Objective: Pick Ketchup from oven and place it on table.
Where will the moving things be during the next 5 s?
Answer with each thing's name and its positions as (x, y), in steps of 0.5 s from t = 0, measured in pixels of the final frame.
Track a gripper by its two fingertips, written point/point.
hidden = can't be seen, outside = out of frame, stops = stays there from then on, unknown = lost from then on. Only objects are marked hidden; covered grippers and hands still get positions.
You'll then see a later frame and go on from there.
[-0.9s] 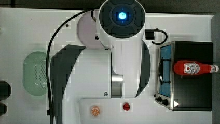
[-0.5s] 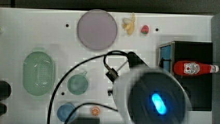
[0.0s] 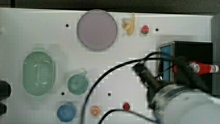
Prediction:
red ketchup bottle: (194, 68) (194, 68) (194, 68) (194, 68) (195, 69) (195, 69) (194, 61) (193, 52) (149, 45) (109, 43) (118, 61)
gripper: (157, 94)/(140, 72) (188, 83)/(181, 61) (201, 83)/(197, 63) (200, 77)/(199, 58) (188, 81)/(187, 64) (190, 77)/(189, 65) (197, 74)/(196, 61) (190, 66)/(186, 51) (144, 51)/(134, 37) (115, 64)/(104, 55) (120, 77)/(112, 69)

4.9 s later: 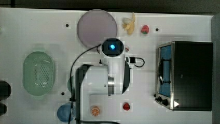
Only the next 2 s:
red ketchup bottle: (115, 60) (125, 63) (127, 71) (128, 74) (128, 74)
gripper: (117, 75)/(109, 68) (125, 75)/(117, 67) (123, 80)/(113, 71) (128, 69)/(116, 57) (142, 51)/(124, 31)

